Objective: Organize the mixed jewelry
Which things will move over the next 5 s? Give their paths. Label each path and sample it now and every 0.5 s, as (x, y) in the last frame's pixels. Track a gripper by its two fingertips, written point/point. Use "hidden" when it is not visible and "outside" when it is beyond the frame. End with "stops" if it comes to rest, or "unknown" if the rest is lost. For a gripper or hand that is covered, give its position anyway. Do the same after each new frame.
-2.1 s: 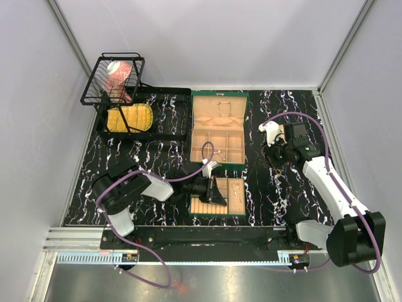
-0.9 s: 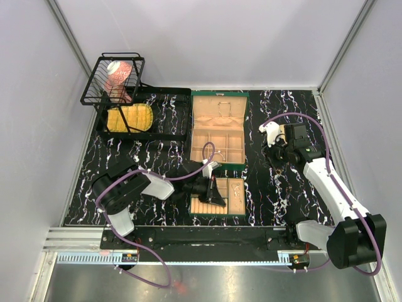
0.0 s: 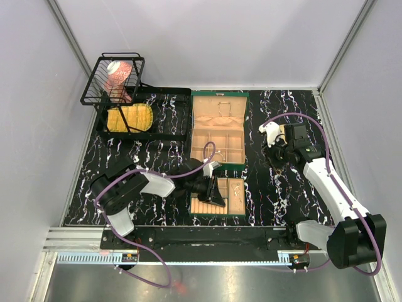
robot's left gripper: (223, 204)/(225, 204) (220, 203)/(222, 203) (221, 195)/(223, 196) (226, 201)/(228, 202) (225, 204)/(227, 205) (226, 204)/(228, 205) (225, 205)/(227, 206) (223, 201)/(225, 202) (224, 190)/(226, 191) (218, 177)/(222, 178) (216, 175)/(220, 177)
robot's right gripper: (266, 162)/(268, 160) (266, 162)/(268, 160) (267, 162)/(269, 160) (268, 163)/(271, 161) (268, 164)/(271, 162) (269, 165)/(271, 163) (270, 166)/(272, 164) (271, 166)/(274, 164) (273, 169)/(277, 167) stops

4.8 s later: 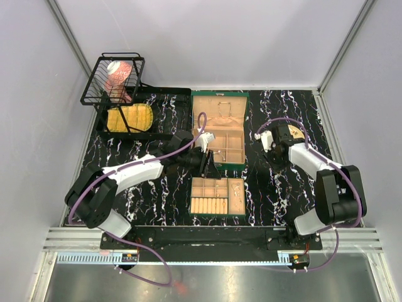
gold ring: (278, 171) (278, 171) (278, 171) (278, 171) (278, 171) (278, 171) (277, 169) (271, 159) (241, 154) (227, 149) (224, 150)
robot's left gripper: (217, 175)/(221, 177) (215, 174)/(220, 175) (215, 173)/(219, 174) (214, 172)/(218, 173) (213, 171)/(217, 172) (212, 170)/(216, 171) (211, 168)/(215, 169) (214, 166)/(217, 168) (218, 153)/(219, 161) (219, 150)/(220, 159) (222, 148)/(223, 158)
robot's right gripper: (274, 171)/(277, 169) (276, 171)/(278, 170) (276, 172)/(278, 171) (276, 171)/(277, 171) (276, 171)/(277, 170) (276, 171)/(276, 171) (274, 172)/(274, 172) (263, 157)/(263, 157) (239, 148)/(239, 148) (227, 145)/(227, 145) (222, 149)/(222, 149)

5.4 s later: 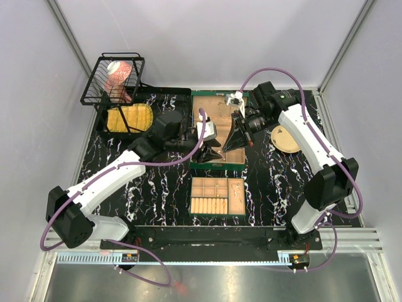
gold ring: (222, 153) (222, 153) (222, 153) (222, 153) (223, 153) (223, 154) (222, 154) (222, 154) (222, 148) (221, 142) (221, 140)
robot's left gripper: (221, 146)/(222, 156) (221, 147)/(222, 156) (222, 146)/(223, 155) (223, 151)/(223, 154) (222, 153)/(222, 153) (222, 155)/(222, 155) (222, 154)/(222, 154) (221, 153)/(221, 153) (220, 146)/(220, 146) (220, 141)/(220, 141) (219, 140)/(219, 140)
robot's right gripper: (223, 150)/(223, 150) (223, 151)/(223, 151) (221, 152)/(221, 152) (222, 153)/(222, 153) (222, 154)/(222, 154) (223, 155)/(223, 155) (228, 157)/(229, 153) (227, 154)/(229, 148) (225, 153)/(227, 146) (223, 148)/(224, 143) (221, 144)/(222, 141)

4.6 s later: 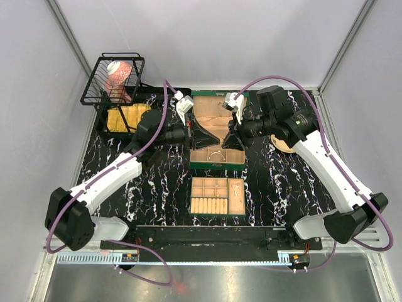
gold ring: (221, 141) (220, 140) (220, 140) (220, 140) (220, 140) (220, 140) (220, 140) (220, 139) (220, 145) (218, 147) (217, 148)
robot's left gripper: (220, 140)/(220, 140) (219, 140)/(219, 140) (219, 139)/(219, 139) (219, 139)/(219, 139) (219, 139)/(219, 139) (219, 139)/(219, 139) (219, 139)/(219, 139) (215, 137)/(216, 140) (211, 133)/(212, 144) (215, 143)/(215, 154) (217, 142)/(218, 151)
robot's right gripper: (222, 146)/(224, 142) (221, 144)/(222, 141) (221, 143)/(222, 141) (221, 143)/(221, 142) (221, 143)/(221, 142) (221, 142)/(221, 142) (221, 142)/(221, 142) (222, 141)/(222, 141) (222, 148)/(222, 148) (219, 151)/(219, 151) (219, 151)/(219, 151)

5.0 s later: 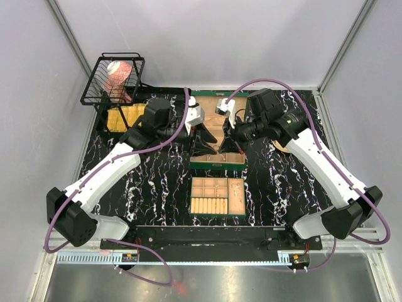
gold ring: (217, 148) (217, 148) (218, 148) (219, 148) (216, 149) (209, 170) (205, 180) hidden hidden hidden hidden
robot's left gripper: (217, 142)/(218, 151) (219, 144)/(219, 149) (219, 146)/(219, 147) (220, 147)/(220, 147) (216, 148)/(216, 148) (206, 168)/(206, 168) (204, 178)/(204, 178) (204, 195)/(204, 195) (192, 203)/(192, 203) (197, 204)/(197, 204) (201, 206)/(201, 206)
robot's right gripper: (219, 151)/(219, 151) (218, 151)/(218, 151) (218, 151)/(218, 151) (219, 151)/(219, 151) (222, 151)/(223, 147) (232, 145)/(234, 142) (234, 145)/(236, 142) (238, 147)/(240, 145) (244, 145)/(246, 143) (246, 148)/(248, 146) (248, 149)/(249, 147)

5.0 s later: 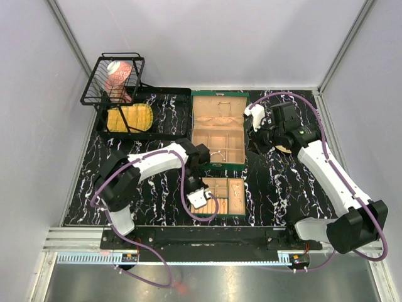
robot's left gripper: (201, 206)/(201, 206) (204, 208)/(204, 208) (204, 209)/(204, 209) (203, 210)/(203, 210) (207, 208)/(207, 208) (211, 205)/(211, 205) (214, 200)/(214, 200) (206, 206)/(206, 206) (197, 205)/(197, 205) (190, 200)/(190, 200) (182, 199)/(182, 199)
robot's right gripper: (248, 149)/(249, 147) (248, 150)/(250, 148) (248, 150)/(250, 148) (250, 150)/(252, 148) (250, 150)/(252, 148) (250, 149)/(252, 147) (249, 159)/(251, 157) (241, 177)/(242, 174) (254, 191)/(254, 190) (251, 195)/(251, 195) (239, 192)/(239, 192)

